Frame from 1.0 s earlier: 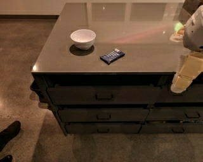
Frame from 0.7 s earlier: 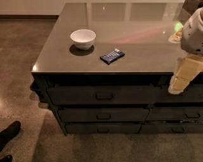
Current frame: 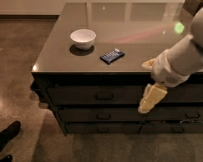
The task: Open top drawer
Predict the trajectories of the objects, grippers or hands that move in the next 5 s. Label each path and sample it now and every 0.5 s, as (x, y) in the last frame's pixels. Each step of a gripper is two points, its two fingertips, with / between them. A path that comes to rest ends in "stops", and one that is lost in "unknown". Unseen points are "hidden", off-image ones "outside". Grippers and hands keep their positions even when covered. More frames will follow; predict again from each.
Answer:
robot gripper: (142, 65)/(141, 111) (140, 63)/(137, 108) (135, 67)/(132, 111) (126, 73)/(124, 116) (121, 77)/(121, 118) (117, 79)/(118, 120) (113, 81)/(114, 121) (110, 82)/(110, 121) (108, 84)/(108, 120) (106, 84)/(106, 119) (105, 81)/(104, 116)

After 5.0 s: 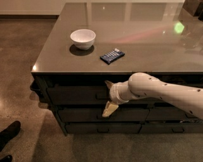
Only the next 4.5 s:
dark gray drawer: (104, 94) (104, 94) (104, 94) (104, 94) (104, 95) (104, 96) (105, 99) (105, 104) (106, 109) (106, 110)
robot gripper: (105, 81)/(104, 116) (105, 81)/(103, 115) (105, 81)/(102, 115) (106, 81)/(103, 114) (107, 83)/(105, 116) (108, 85)/(106, 119) (109, 90)/(106, 127) (110, 97)/(108, 135) (113, 104)/(110, 144) (108, 108)/(106, 148)

